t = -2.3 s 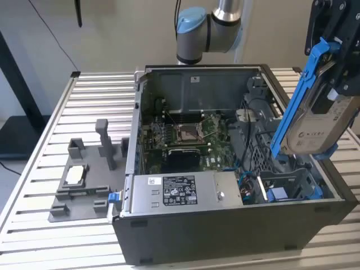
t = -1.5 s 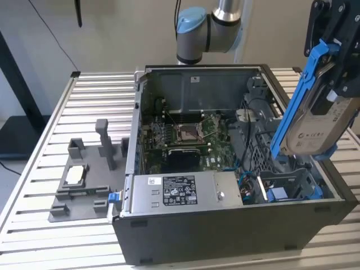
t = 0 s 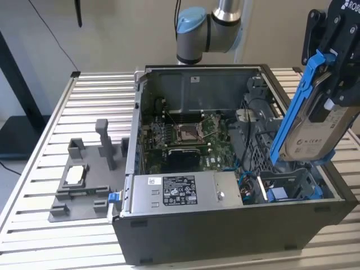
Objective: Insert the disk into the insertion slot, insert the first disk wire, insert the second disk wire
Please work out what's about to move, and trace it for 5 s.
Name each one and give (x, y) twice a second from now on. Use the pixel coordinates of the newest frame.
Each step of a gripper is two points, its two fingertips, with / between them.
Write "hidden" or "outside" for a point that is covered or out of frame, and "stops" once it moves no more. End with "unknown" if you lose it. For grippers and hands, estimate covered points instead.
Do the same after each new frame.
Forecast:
hard disk in blue caddy: (316, 116) (315, 118) (314, 121) (312, 125) (311, 128) (311, 130) (310, 131) (308, 136) (307, 140) (306, 142) (305, 143)
black two-finger gripper: (316, 121)/(310, 113) (315, 123)/(310, 115) (314, 126)/(308, 118) (312, 130)/(307, 122) (311, 134)/(306, 126) (310, 135)/(305, 127) (309, 136)/(304, 129) (307, 141)/(302, 133) (305, 145)/(300, 137) (304, 147)/(299, 139) (303, 148)/(298, 140)

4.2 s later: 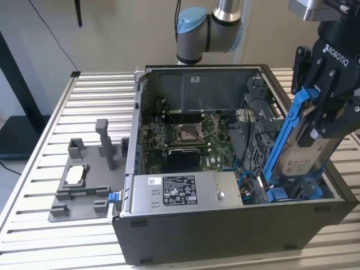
hard disk in blue caddy: (306, 141) (305, 142) (305, 144) (304, 145) (303, 146) (302, 147) (301, 148) (301, 151) (300, 154) (299, 157) (299, 159)
black two-finger gripper: (304, 146)/(299, 138) (303, 148)/(299, 140) (302, 149)/(298, 141) (301, 150)/(297, 142) (300, 151)/(296, 144) (299, 153)/(295, 145) (299, 154)/(294, 146) (297, 157)/(293, 149) (296, 160)/(292, 152) (294, 163)/(290, 155) (293, 166)/(289, 157)

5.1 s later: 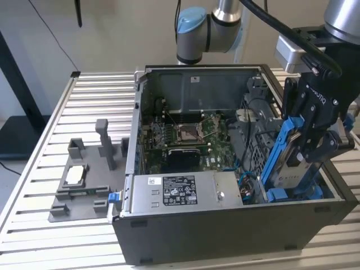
hard disk in blue caddy: (299, 160) (299, 160) (298, 163) (296, 169) (296, 168) (296, 168) (296, 167) (295, 167) (295, 167) (295, 167) (283, 191)
black two-finger gripper: (293, 166)/(289, 157) (293, 166)/(289, 157) (294, 168)/(287, 154) (295, 170)/(285, 148) (294, 169)/(286, 151) (292, 167)/(287, 154) (292, 166)/(287, 152) (291, 165)/(286, 151) (291, 165)/(285, 149) (290, 164)/(285, 148) (292, 165)/(283, 144)

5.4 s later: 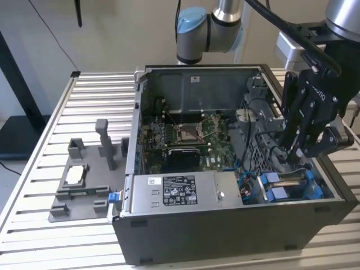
black two-finger gripper: (292, 163)/(282, 145) (292, 156)/(281, 140) (291, 151)/(280, 135) (290, 148)/(280, 132) (289, 144)/(279, 128) (288, 141)/(279, 125) (286, 140)/(278, 124) (284, 139)/(278, 125) (283, 138)/(278, 125) (282, 138)/(278, 127) (282, 138)/(279, 129)

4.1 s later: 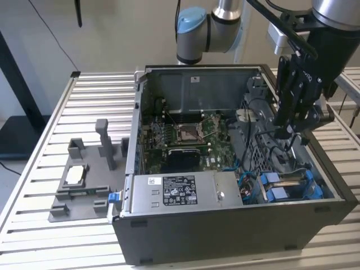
black two-finger gripper: (282, 138)/(278, 125) (282, 138)/(278, 127) (282, 138)/(279, 129) (282, 138)/(279, 131) (281, 138)/(279, 134) (282, 140)/(281, 136) (283, 143)/(282, 139) (284, 147)/(283, 143) (287, 152)/(285, 148) (288, 156)/(286, 152) (289, 159)/(288, 155)

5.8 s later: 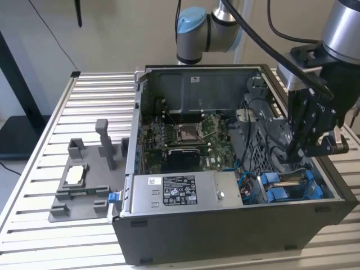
black two-finger gripper: (292, 163)/(291, 159) (294, 165)/(292, 161) (295, 166)/(294, 162) (296, 167)/(295, 163) (297, 168)/(295, 165) (297, 170)/(295, 166) (297, 171)/(296, 167) (297, 173)/(296, 169) (297, 174)/(296, 170) stops

